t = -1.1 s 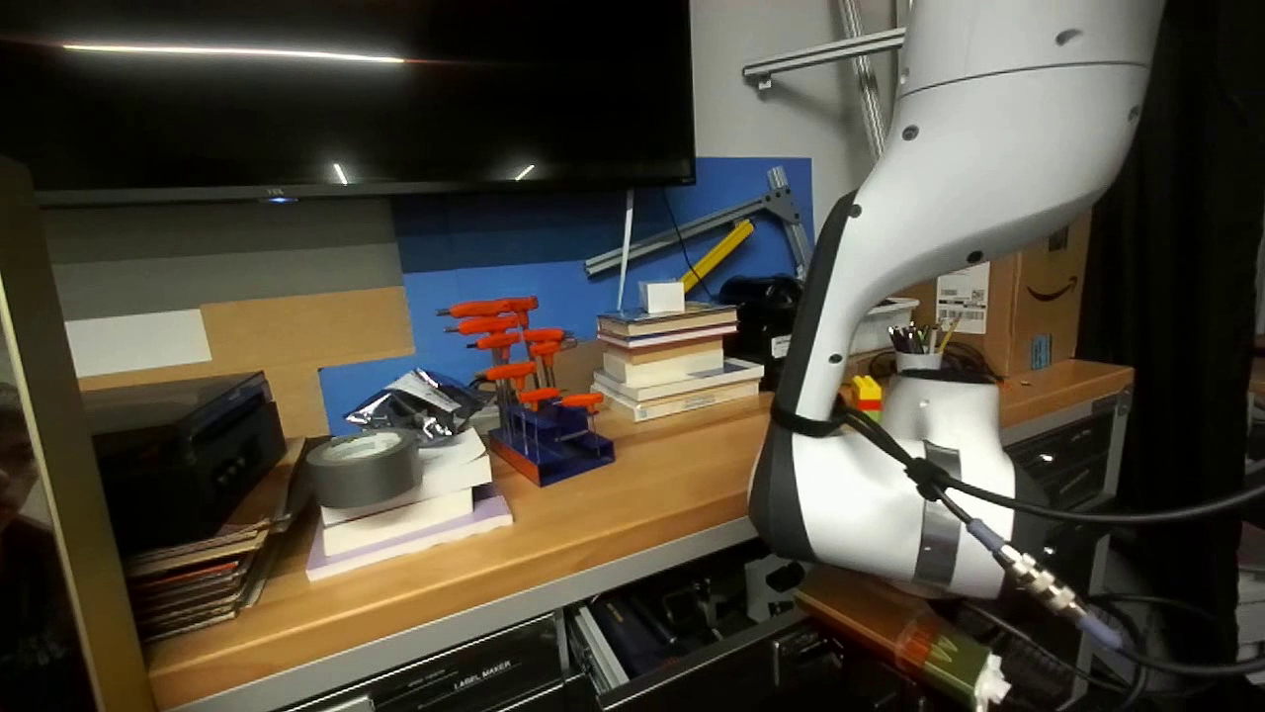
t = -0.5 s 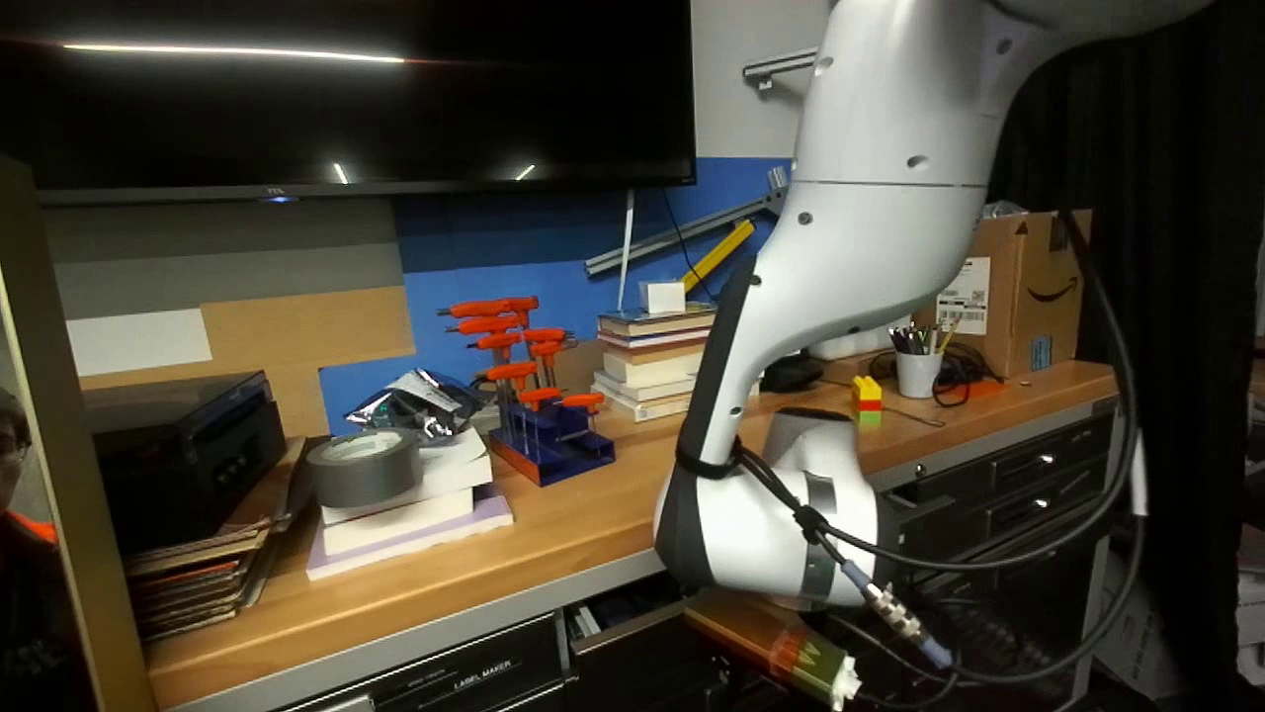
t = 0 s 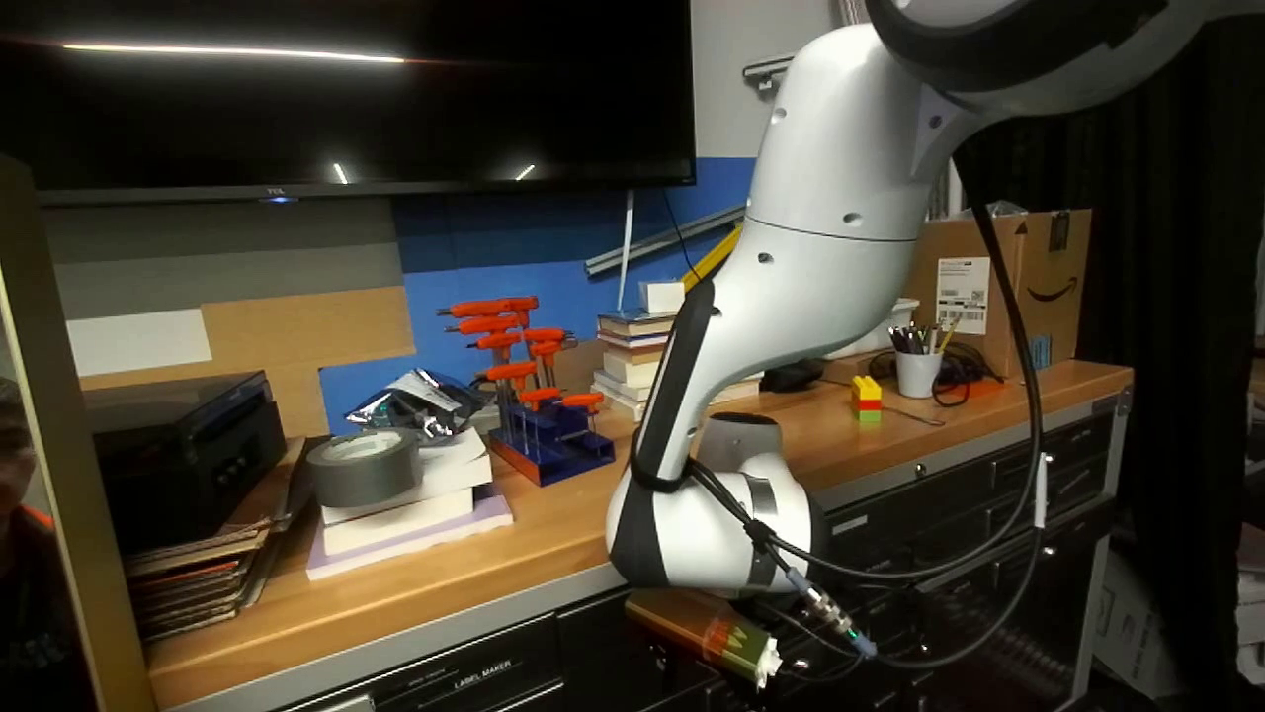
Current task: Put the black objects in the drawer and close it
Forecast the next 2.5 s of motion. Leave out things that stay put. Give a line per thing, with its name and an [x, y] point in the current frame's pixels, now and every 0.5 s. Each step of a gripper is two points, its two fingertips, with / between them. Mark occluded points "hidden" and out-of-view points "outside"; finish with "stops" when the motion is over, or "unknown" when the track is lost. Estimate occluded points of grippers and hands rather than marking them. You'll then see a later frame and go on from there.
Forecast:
gripper: outside/[671, 690] outside/[711, 700] [924, 703]/[830, 696] [1006, 624]/[905, 635] [1054, 501]/[958, 517] [1150, 387]/[1052, 393]

